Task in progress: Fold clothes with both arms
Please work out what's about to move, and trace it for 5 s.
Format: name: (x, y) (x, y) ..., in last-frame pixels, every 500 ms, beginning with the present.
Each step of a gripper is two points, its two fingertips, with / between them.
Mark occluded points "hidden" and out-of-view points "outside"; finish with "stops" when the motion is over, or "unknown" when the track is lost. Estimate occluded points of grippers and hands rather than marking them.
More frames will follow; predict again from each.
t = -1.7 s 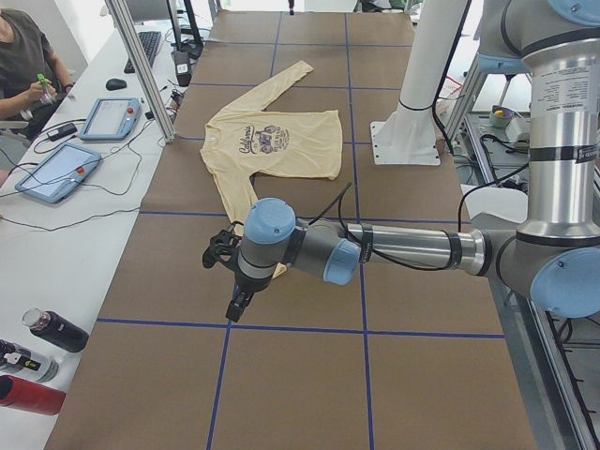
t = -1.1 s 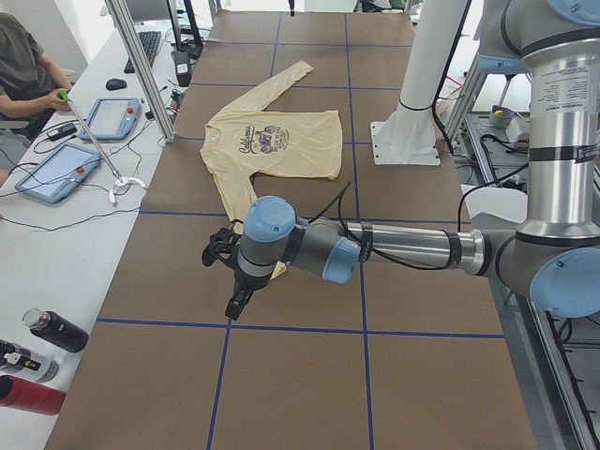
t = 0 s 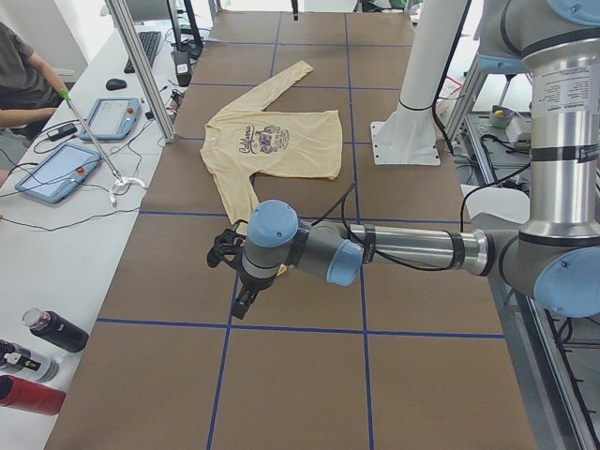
robot's left gripper: (244, 310)/(262, 280) (245, 301)/(264, 273) (246, 300)/(265, 272) stops
robot's right gripper: (297, 22)/(296, 16) (296, 39)/(296, 32) (297, 58)/(300, 52) (298, 60)/(301, 54) (298, 62)/(301, 57) (300, 63)/(300, 62) (299, 61)/(299, 61) (284, 61)/(284, 61) (266, 59)/(266, 59) (252, 70)/(252, 70) (253, 91)/(253, 91)

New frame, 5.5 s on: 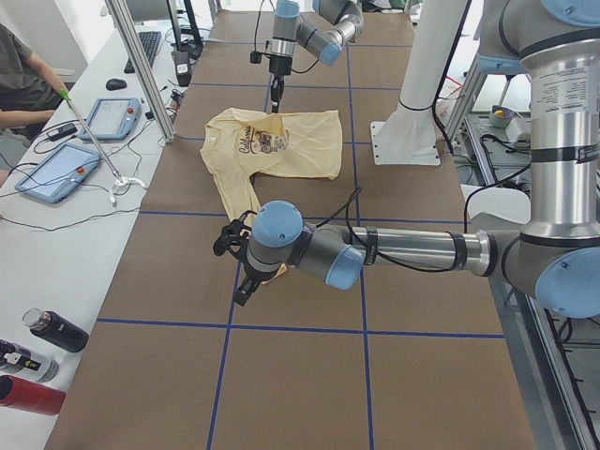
robot's left gripper: (244, 297)/(264, 269) (244, 297)/(264, 270) (243, 293)/(262, 265) (243, 286)/(257, 260) (250, 287)/(260, 263) (251, 286)/(259, 267) (256, 285)/(262, 270) (259, 286)/(264, 273) (262, 285)/(265, 276) (265, 264)/(265, 264) (250, 191)/(250, 191)
robot's right gripper: (274, 112)/(274, 112) (286, 125)/(286, 124) (288, 131)/(290, 126) (294, 103)/(297, 100) (285, 67)/(291, 65) (281, 49)/(288, 47) (281, 47)/(288, 45) (282, 47)/(289, 45) (282, 47)/(289, 46) (281, 45)/(288, 44) (282, 40)/(288, 38)

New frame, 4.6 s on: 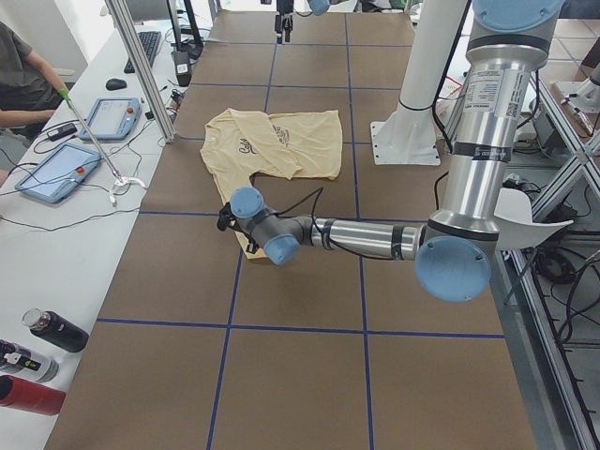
yellow long-sleeved shirt: (263, 157) (263, 157) (264, 153) (266, 146) stops
robot's left gripper: (263, 248)/(263, 248) (251, 170)/(251, 169) (266, 121)/(266, 121) (273, 100)/(273, 100) (270, 94)/(270, 93) (266, 90)/(266, 90) (267, 93)/(267, 91) (273, 103)/(274, 84) (281, 123)/(282, 102) (281, 141)/(283, 119) (283, 149)/(286, 128)
robot's right gripper: (281, 44)/(288, 43) (282, 38)/(288, 35) (283, 32)/(287, 29) (282, 29)/(286, 26) (281, 28)/(286, 24) (282, 28)/(286, 24) (281, 28)/(286, 24) (281, 29)/(287, 27) (290, 53)/(300, 49) (310, 82)/(321, 79) (325, 97)/(337, 95)

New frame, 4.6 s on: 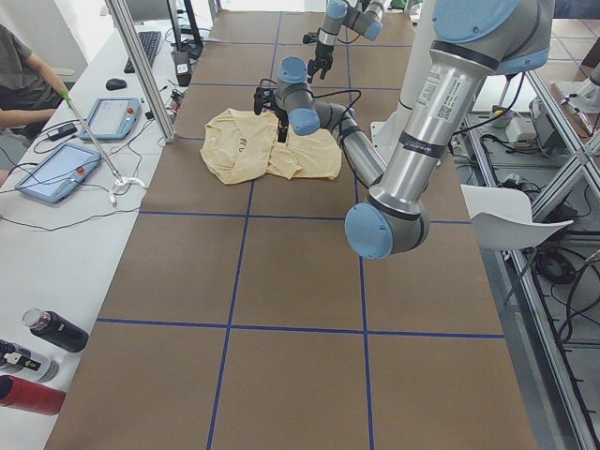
robot's left gripper: (281, 144)/(284, 122) (284, 151)/(287, 129) (284, 152)/(287, 130) (284, 152)/(287, 131) (284, 153)/(287, 132) (285, 153)/(287, 132) (285, 153)/(287, 131) (298, 149)/(293, 127) (330, 155)/(322, 135) (345, 167)/(337, 152) (346, 170)/(340, 159)
robot's right gripper: (315, 89)/(327, 85) (327, 100)/(339, 98) (330, 109)/(342, 107) (331, 111)/(342, 108) (332, 111)/(340, 109) (335, 110)/(336, 110) (336, 108)/(336, 108) (344, 100)/(344, 100) (350, 97)/(350, 97) stops

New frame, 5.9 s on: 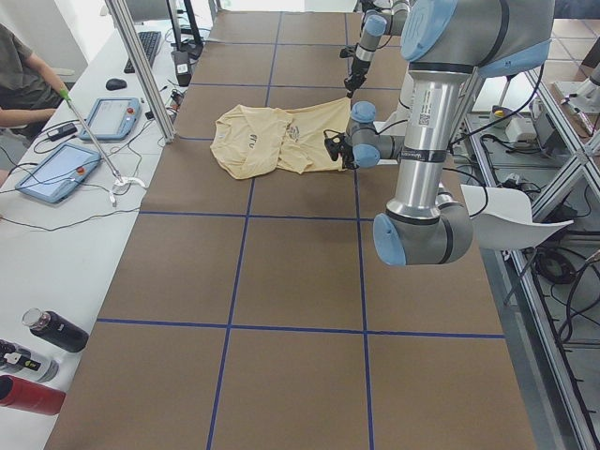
robot's left gripper: (345, 169)/(343, 166) (347, 162)/(347, 161) (357, 152)/(357, 152) (362, 138)/(362, 138) (327, 136)/(327, 136) (301, 138)/(301, 138) (289, 140)/(289, 140) (271, 148)/(271, 148) (261, 157)/(261, 157) (253, 162)/(253, 161) (249, 165)/(249, 164)
robot's right gripper: (349, 97)/(349, 97) (349, 96)/(349, 96) (361, 92)/(361, 92) (362, 81)/(362, 81) (334, 75)/(334, 75) (306, 75)/(306, 75) (285, 73)/(285, 73) (268, 83)/(268, 83) (256, 94)/(256, 94) (251, 96)/(251, 96) (249, 97)/(249, 97)

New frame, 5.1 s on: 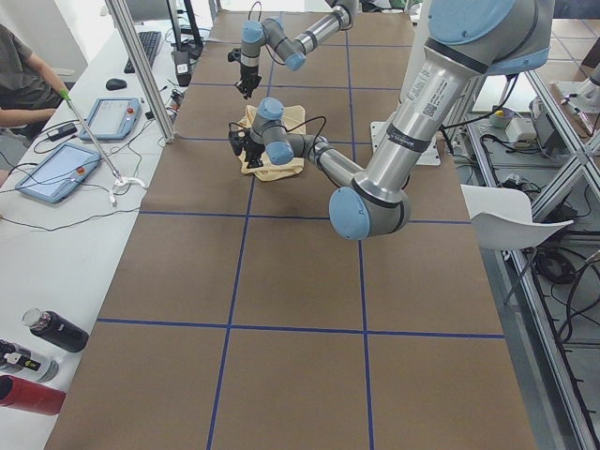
robot's left gripper: (249, 165)/(249, 164) (249, 166)/(246, 157) (250, 159)/(247, 149) (251, 160)/(248, 149) (251, 161)/(248, 150) (251, 161)/(248, 151) (251, 163)/(248, 152) stops
robot's right gripper: (248, 98)/(249, 97) (243, 98)/(253, 93) (265, 89)/(276, 86) (284, 94)/(296, 94) (294, 101)/(307, 101) (299, 106)/(312, 105) (299, 107)/(311, 106) (299, 108)/(310, 107) (300, 107)/(302, 107) stops

